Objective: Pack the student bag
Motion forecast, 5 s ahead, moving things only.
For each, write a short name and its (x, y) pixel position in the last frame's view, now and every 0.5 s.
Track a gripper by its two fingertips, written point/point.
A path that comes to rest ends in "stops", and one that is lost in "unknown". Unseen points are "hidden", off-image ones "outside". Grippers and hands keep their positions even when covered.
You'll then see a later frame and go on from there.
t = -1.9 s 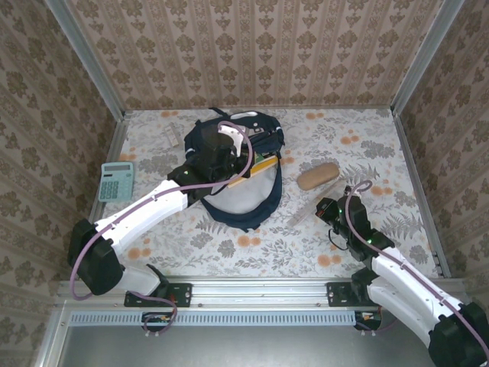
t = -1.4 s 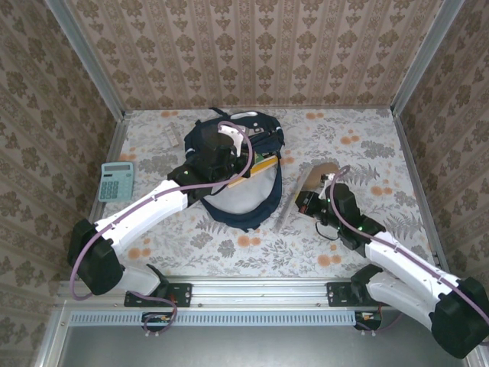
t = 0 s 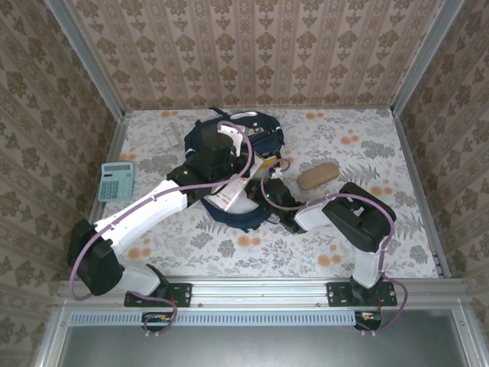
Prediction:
flat white labelled stationery case: (237, 183) (236, 184) (236, 185) (239, 188) (243, 191) stops
brown glasses case: (318, 176) (318, 176) (318, 176) (318, 176) (318, 176) (318, 176) (319, 176) (321, 175) (323, 174) (308, 178) (281, 185)
right gripper: (245, 188)/(248, 183) (244, 193)/(248, 186) (245, 187)/(249, 180) (246, 183)/(249, 177) (254, 189)/(257, 182) (268, 185)/(272, 176) (288, 184)/(293, 174) (293, 181)/(299, 170) (299, 178)/(305, 166) (290, 186)/(299, 177) (272, 202)/(283, 197)

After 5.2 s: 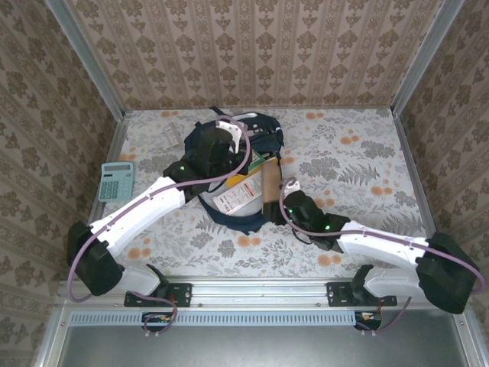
brown glasses case: (270, 187) (244, 188) (217, 189) hidden hidden hidden hidden hidden hidden hidden hidden
left gripper: (247, 154)/(250, 158) (247, 152)/(250, 156) (247, 151)/(250, 155) (245, 151)/(248, 157) (242, 151)/(245, 162) (239, 151)/(242, 167) (151, 151)/(172, 164) (154, 145)/(170, 159) (133, 143)/(148, 155) (120, 137)/(135, 148) (116, 133)/(130, 143)
right gripper: (264, 208)/(277, 205) (238, 206)/(250, 200) (212, 204)/(223, 196) (212, 205)/(223, 196) (230, 207)/(241, 198) (248, 209)/(258, 200) (250, 206)/(266, 196) (257, 206)/(282, 192) stops

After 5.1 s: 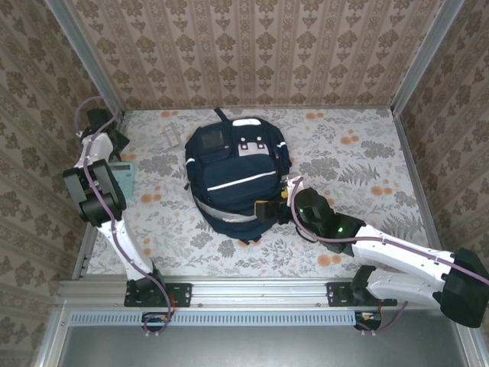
navy blue backpack: (238, 178) (238, 178) (238, 178) (238, 178) (238, 178) (240, 178) (241, 177) (242, 177) (245, 175) (251, 171) (252, 170)
teal calculator: (116, 182) (117, 183) (129, 189) (160, 190) (160, 190) (169, 197) (178, 204) stops
left gripper: (115, 133)/(128, 143) (120, 158)/(133, 161) (131, 167)/(144, 169) (151, 188)/(176, 166) (130, 193)/(154, 164) (150, 186)/(169, 173) (171, 179)/(184, 182) (169, 180)/(177, 188) (159, 183)/(167, 190) stops
right gripper: (255, 207)/(282, 193) (255, 207)/(281, 193) (258, 206)/(283, 192) (258, 206)/(282, 193) (257, 206)/(281, 193) (237, 213)/(257, 199) (218, 220)/(233, 205) (194, 217)/(205, 203) (187, 203)/(194, 193) (189, 192)/(195, 184) (191, 193)/(195, 186)

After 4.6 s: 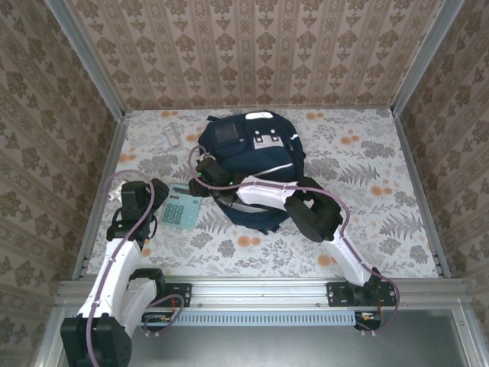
teal calculator: (182, 206) (179, 205) (180, 202) (193, 200) (244, 189) (301, 186) (320, 198) (321, 201) (319, 203) (319, 204) (303, 200)
left gripper: (159, 183)/(167, 190) (160, 183)/(167, 190) (160, 183)/(167, 190) (162, 181)/(170, 189) (200, 182)/(206, 190) (259, 198)/(261, 205) (273, 210)/(273, 217) (273, 199)/(273, 205) (270, 192)/(271, 197) (272, 194)/(274, 198) (268, 176)/(270, 180)
right gripper: (189, 190)/(195, 183) (191, 193)/(195, 187) (196, 196)/(199, 190) (213, 196)/(214, 190) (266, 194)/(267, 188) (321, 201)/(324, 194) (337, 212)/(341, 206) (338, 216)/(342, 210) (336, 218)/(340, 211) (335, 219)/(339, 212) (321, 212)/(325, 205)

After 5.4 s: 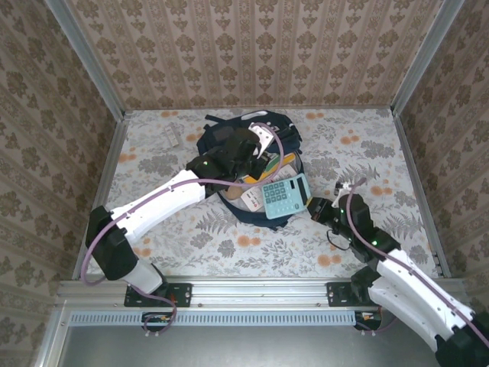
brown glasses case: (236, 184) (234, 186) (230, 188) (227, 190) (226, 190) (226, 190) (226, 190) (226, 190) (226, 190) hidden hidden
left gripper: (264, 158)/(266, 162) (259, 154)/(263, 161) (252, 148)/(258, 159) (245, 143)/(252, 157) (187, 137)/(204, 149) (165, 132)/(187, 139) (170, 136)/(184, 138) (187, 147)/(197, 149) (208, 158)/(214, 163) (231, 199)/(235, 204) (241, 214)/(244, 219)
right gripper: (307, 205)/(311, 199) (294, 199)/(299, 193) (292, 194)/(300, 188) (290, 188)/(300, 182) (281, 190)/(304, 182) (281, 191)/(307, 183) (281, 191)/(307, 183) (278, 193)/(301, 186) (275, 196)/(293, 190) (276, 200)/(285, 195) (274, 191)/(279, 188)

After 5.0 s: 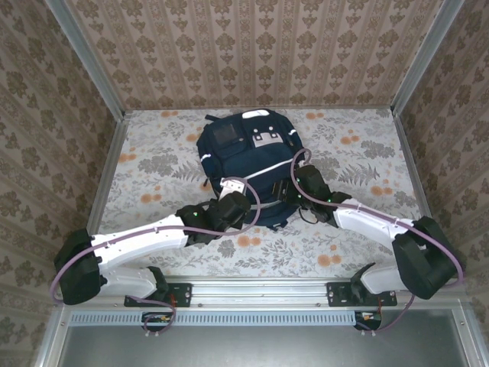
navy blue backpack: (253, 167) (253, 167) (253, 167) (256, 166) (260, 166) (262, 165) (266, 166) (268, 168) (274, 169) (277, 169) (272, 168)
flat white labelled stationery case: hidden hidden (267, 189) (267, 188) (266, 188) (266, 187) (266, 188) (267, 189) (277, 193) (283, 194) hidden
brown glasses case: hidden (226, 190) (226, 190) hidden hidden hidden hidden (230, 177) (241, 186) (247, 190) (247, 195)
teal calculator: hidden (266, 193) (265, 192) (260, 190) (255, 187) (251, 186) (252, 187) (261, 192) (280, 195) (288, 196) (285, 197)
small pale eraser: hidden hidden hidden hidden hidden hidden (248, 187) (244, 193) (259, 201) (267, 204) (269, 206)
left gripper: (241, 214)/(244, 219) (247, 221)/(249, 226) (259, 224)/(261, 229) (257, 203)/(261, 208) (255, 182)/(260, 187) (248, 171)/(259, 178) (233, 182)/(244, 193) (213, 190)/(220, 200) (220, 177)/(225, 185) (230, 158)/(233, 164) (223, 166)/(225, 170)
right gripper: (274, 191)/(279, 188) (277, 171)/(280, 170) (271, 161)/(275, 159) (271, 160)/(275, 159) (271, 159)/(275, 158) (270, 158)/(275, 158) (272, 167)/(277, 167) (283, 179)/(288, 178) (303, 181)/(307, 181) (309, 184)/(313, 184) (308, 185)/(312, 185)

